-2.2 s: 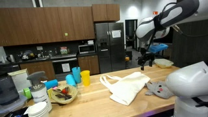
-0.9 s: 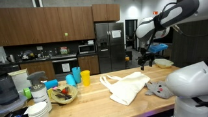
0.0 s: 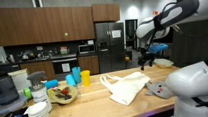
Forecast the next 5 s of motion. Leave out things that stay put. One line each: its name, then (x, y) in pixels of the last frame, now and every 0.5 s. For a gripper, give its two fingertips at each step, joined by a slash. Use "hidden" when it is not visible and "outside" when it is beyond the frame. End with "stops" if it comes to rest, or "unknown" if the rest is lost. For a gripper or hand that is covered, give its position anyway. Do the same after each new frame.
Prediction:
grey knitted cat-face cloth: (160, 90) (160, 90) (160, 90) (160, 90) (160, 90) (160, 90) (160, 90) (160, 90) (160, 90) (159, 89) (158, 86)
gripper: (150, 67)/(143, 71) (150, 67)/(143, 71) (150, 67)/(143, 71) (150, 67)/(143, 71) (150, 67)/(143, 71) (149, 68)/(142, 72) (151, 75)/(143, 78) (158, 87)/(149, 89) (159, 90)/(149, 92) (155, 89)/(150, 90) (150, 85)/(150, 85)

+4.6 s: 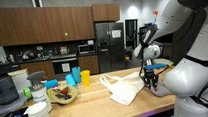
grey knitted cat-face cloth: (159, 89) (158, 85) (157, 81) (158, 79) (162, 74) (161, 73) (158, 72) (156, 72) (154, 71) (153, 70) (152, 70)
gripper: (154, 89)/(151, 90) (150, 83)/(150, 83) (151, 75)/(151, 75) (154, 73)/(153, 73) (163, 69)/(163, 69) (163, 67)/(163, 67) (156, 67)/(156, 67) (153, 67)/(153, 67) (151, 66)/(150, 66) (148, 64)/(147, 64) (147, 64)/(147, 64)

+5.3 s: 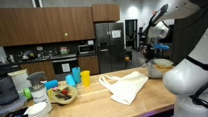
grey knitted cat-face cloth: (152, 70) (151, 70) (148, 70) (148, 70) (146, 70) (143, 70) (140, 71) (141, 73) (143, 74) (146, 75) (147, 75)
gripper: (147, 64)/(147, 64) (145, 64)/(145, 64) (141, 62)/(141, 62) (141, 62)/(141, 62) (139, 63)/(139, 63) (135, 63)/(135, 63) (130, 64)/(130, 64) (134, 64)/(133, 65) (141, 66)/(141, 66) (148, 67)/(147, 67) (153, 68)/(152, 68)

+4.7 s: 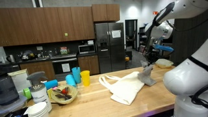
grey knitted cat-face cloth: (147, 75) (148, 75) (147, 75) (145, 76) (143, 76) stops
gripper: (150, 67)/(149, 67) (153, 68)/(153, 68) (150, 68)/(150, 68) (145, 68)/(145, 68) (140, 69)/(140, 69) (138, 70)/(138, 70) stops

